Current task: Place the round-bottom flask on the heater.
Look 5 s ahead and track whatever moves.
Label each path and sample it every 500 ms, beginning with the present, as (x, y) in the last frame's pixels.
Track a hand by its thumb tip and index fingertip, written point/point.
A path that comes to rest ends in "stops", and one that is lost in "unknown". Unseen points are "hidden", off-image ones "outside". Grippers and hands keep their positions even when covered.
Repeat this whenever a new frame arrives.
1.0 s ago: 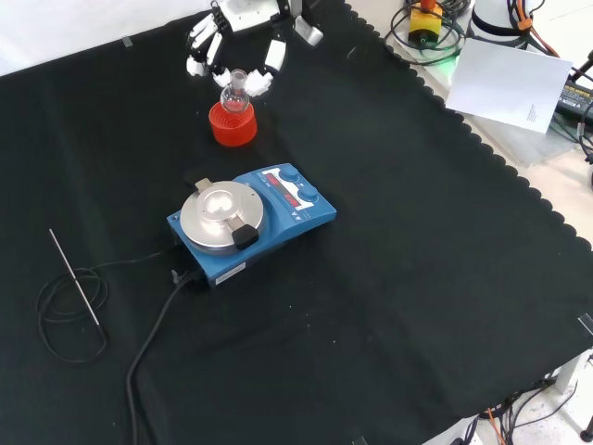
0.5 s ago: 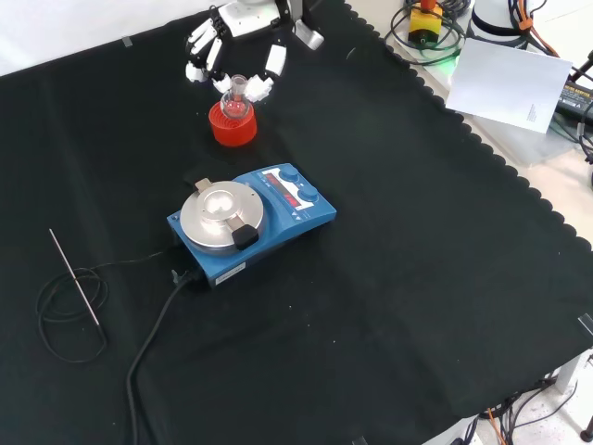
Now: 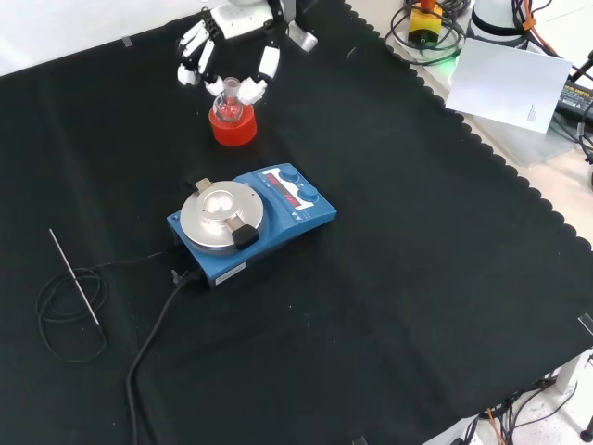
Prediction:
clear glass round-bottom flask: (229, 103) (227, 142) (228, 159) (225, 171) (217, 176) (217, 183) (217, 189) (216, 193) stops
white robot hand: (242, 96)/(220, 91) (241, 133)/(217, 131) (242, 151)/(219, 149) (237, 161)/(215, 161) (230, 167)/(206, 168) (229, 173)/(205, 175) (228, 178)/(204, 181) (227, 182)/(203, 185) (224, 183)/(199, 186) (223, 180)/(183, 186) (232, 172)/(176, 177)

